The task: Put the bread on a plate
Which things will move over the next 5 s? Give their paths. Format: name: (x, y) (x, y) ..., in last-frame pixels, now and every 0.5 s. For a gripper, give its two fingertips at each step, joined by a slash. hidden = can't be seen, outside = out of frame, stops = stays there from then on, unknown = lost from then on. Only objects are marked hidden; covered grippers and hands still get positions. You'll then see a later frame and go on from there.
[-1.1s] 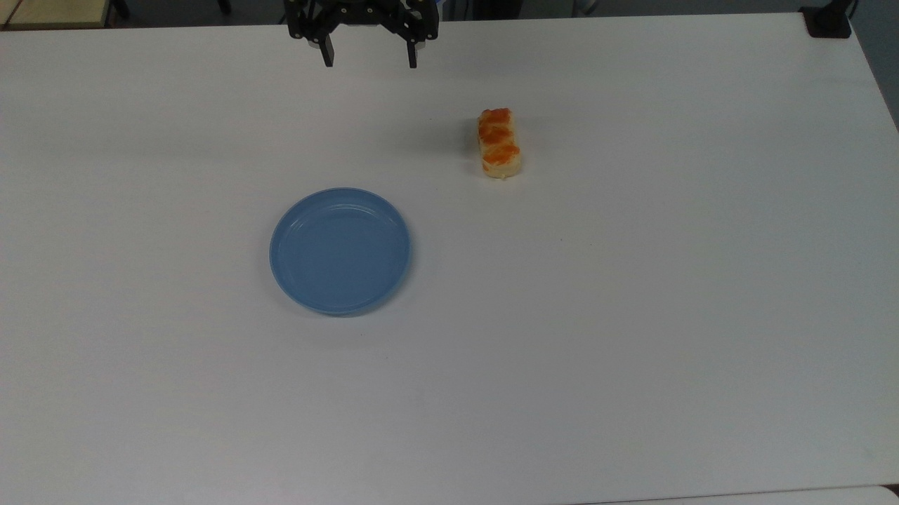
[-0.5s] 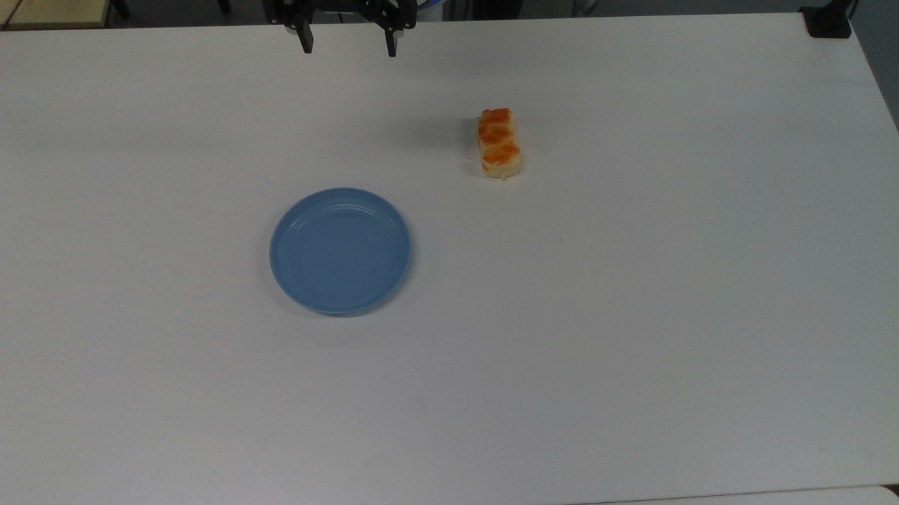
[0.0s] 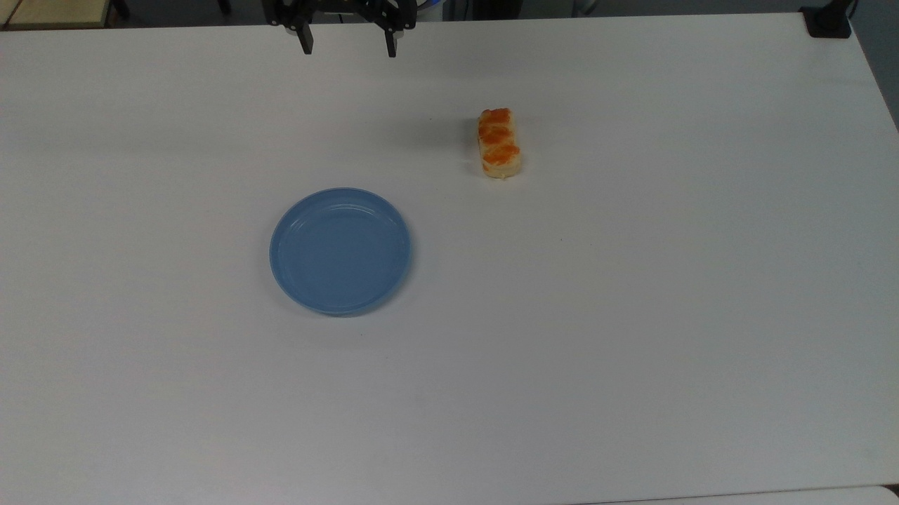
golden bread roll: (500, 143) (500, 143) (500, 143) (500, 143) (500, 143) (500, 144) (479, 154) (402, 189) (341, 235) (345, 257) (346, 258)
gripper: (315, 55)/(390, 56) (339, 73)/(411, 68) (403, 100)/(468, 90) (446, 123)/(504, 112) (474, 150)/(527, 143) (476, 154)/(526, 147) (491, 165)/(505, 163) (373, 191)/(394, 190) (326, 252)/(351, 252) (305, 252)/(368, 252) (278, 109)/(354, 115)

